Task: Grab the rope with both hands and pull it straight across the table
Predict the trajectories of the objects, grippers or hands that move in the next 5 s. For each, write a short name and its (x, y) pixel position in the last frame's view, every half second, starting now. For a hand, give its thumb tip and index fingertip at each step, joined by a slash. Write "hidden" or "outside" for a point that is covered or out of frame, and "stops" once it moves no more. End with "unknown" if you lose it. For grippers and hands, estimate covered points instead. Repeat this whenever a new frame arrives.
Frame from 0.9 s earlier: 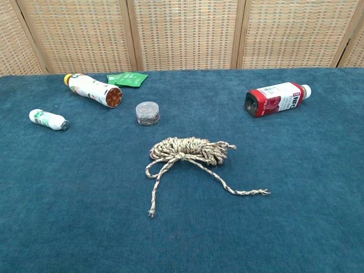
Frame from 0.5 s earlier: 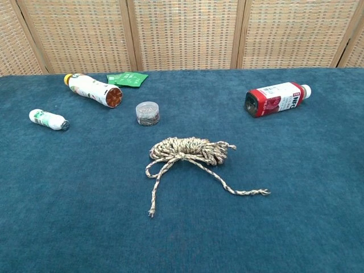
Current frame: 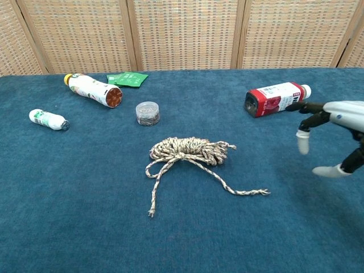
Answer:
left hand: outside outside outside outside outside (17, 168)/(61, 112) (68, 178)/(108, 141) (116, 193)/(147, 174) (132, 203)/(157, 191) (141, 209)/(163, 201) (142, 214)/(162, 207)
right hand: (315, 171)/(304, 152) (279, 185)/(270, 173) (267, 194)/(260, 183) (265, 197)/(260, 187) (260, 193)/(258, 187) (259, 191)/(258, 187) (260, 192)/(259, 187) (259, 192)/(258, 187) (258, 190)/(257, 186) stops

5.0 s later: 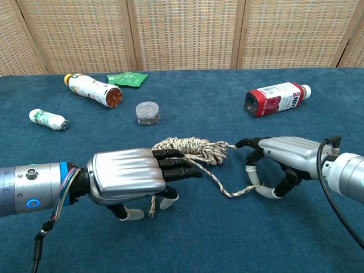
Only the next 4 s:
beige braided rope bundle: (189, 156) (189, 156) (189, 156) (189, 156) (189, 156) (183, 152) (191, 139) (173, 139) (167, 140)
left hand: (142, 214)/(162, 207) (148, 213)/(162, 208) (150, 214)/(159, 212) (151, 214)/(156, 214) (148, 205)/(154, 204) (101, 134)/(105, 130) (50, 108)/(55, 105) (17, 107)/(22, 105) (1, 122)/(26, 52)
right hand: (258, 188)/(256, 184) (258, 188)/(256, 183) (258, 187)/(256, 183) (258, 187)/(256, 183) (258, 187)/(256, 183) (262, 165)/(260, 161) (341, 131)/(340, 126) outside (363, 117)/(358, 57)

